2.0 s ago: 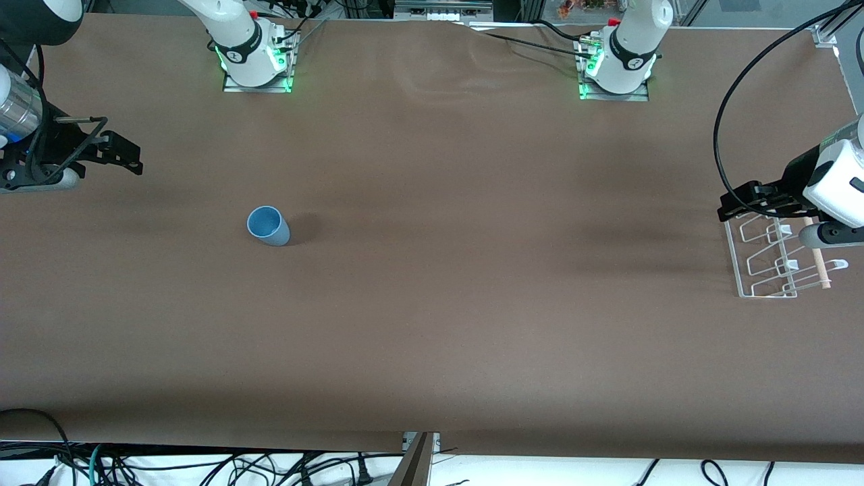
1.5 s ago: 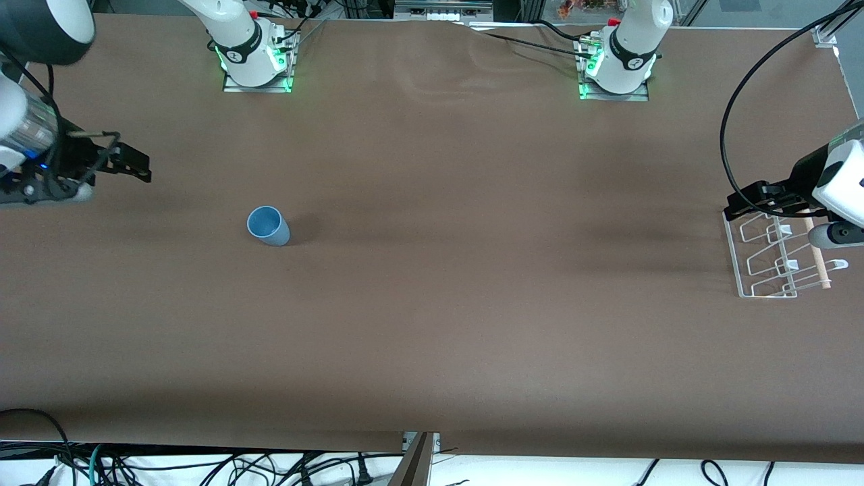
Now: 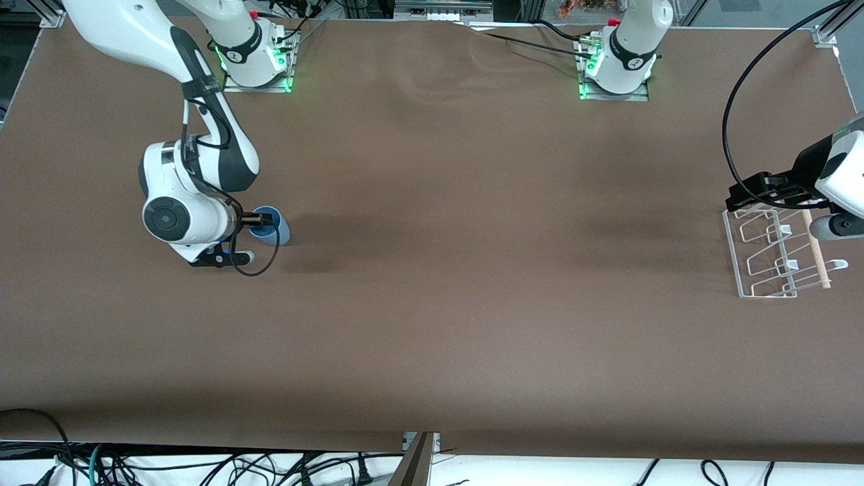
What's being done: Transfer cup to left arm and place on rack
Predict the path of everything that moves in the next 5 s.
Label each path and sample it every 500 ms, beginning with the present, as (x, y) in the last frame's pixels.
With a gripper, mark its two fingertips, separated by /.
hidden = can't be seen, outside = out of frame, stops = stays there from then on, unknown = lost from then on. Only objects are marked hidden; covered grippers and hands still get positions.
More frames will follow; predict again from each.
blue plastic cup: (269, 225) (268, 225) (273, 224) (324, 231) (406, 217) (485, 204) (508, 194) (531, 185) (543, 179) stops
robot's left gripper: (729, 206)/(782, 201) (729, 205)/(781, 200) (728, 205)/(781, 200) (727, 205)/(780, 200) (714, 206)/(766, 203) (658, 201)/(699, 223) (616, 166)/(633, 213) (584, 141)/(585, 196) (556, 153)/(558, 207) (537, 161)/(538, 204) (539, 158)/(539, 202)
robot's right gripper: (226, 221)/(262, 220) (247, 222)/(257, 222) (251, 221)/(253, 221) (303, 227)/(305, 227) (412, 217)/(413, 219) (477, 183)/(479, 185) (517, 153)/(519, 155) (530, 160)/(531, 162) (534, 156)/(535, 159) (535, 158)/(536, 160) (532, 153)/(538, 168)

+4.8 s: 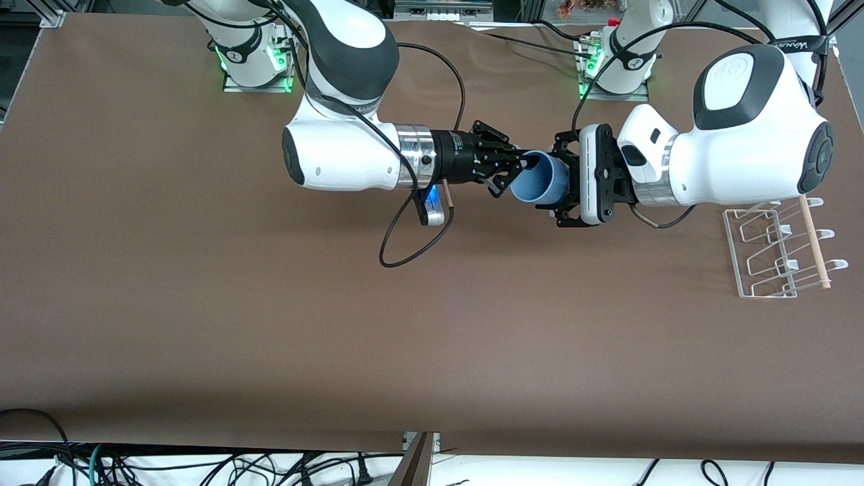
blue plastic cup: (544, 178) (551, 177) (580, 182) (599, 181) (730, 189) (784, 205) (824, 218) (819, 219) (790, 228) (767, 240) (767, 240)
robot's left gripper: (537, 161)/(538, 204) (544, 158)/(544, 200) (580, 164)/(587, 203) (623, 147)/(634, 182) (681, 166)/(699, 196) (783, 196)/(800, 227) (831, 207)/(845, 239) (825, 209)/(839, 238) (808, 208)/(823, 238) (806, 208)/(826, 241) (755, 195)/(797, 218)
robot's right gripper: (535, 158)/(536, 160) (508, 149)/(523, 179) (367, 184)/(383, 228) (251, 190)/(267, 230) (159, 173)/(174, 206) (159, 154)/(197, 171) (105, 169)/(155, 171) (74, 169)/(125, 167) (76, 169)/(127, 167) (78, 172)/(130, 169) (82, 176)/(136, 171)

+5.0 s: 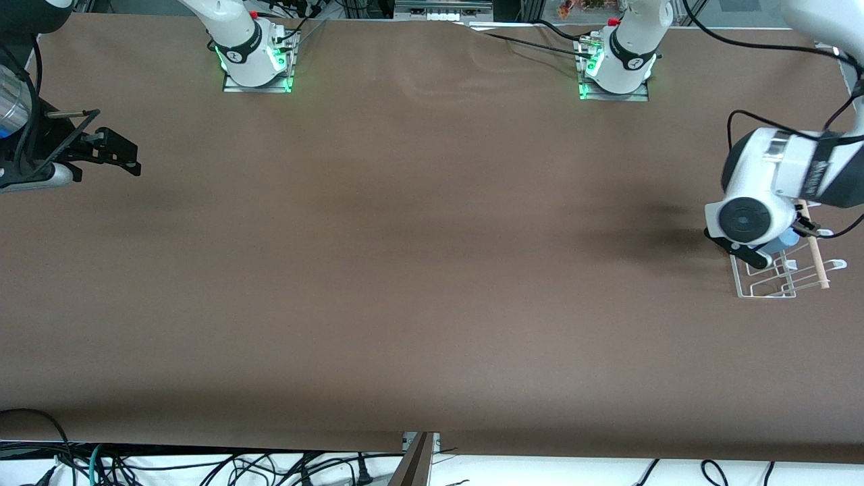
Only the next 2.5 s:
robot's left gripper: (757, 196)/(799, 219) (718, 198)/(763, 218) (676, 193)/(721, 219) (663, 212)/(715, 224) (685, 202)/(735, 206) (693, 204)/(743, 207)

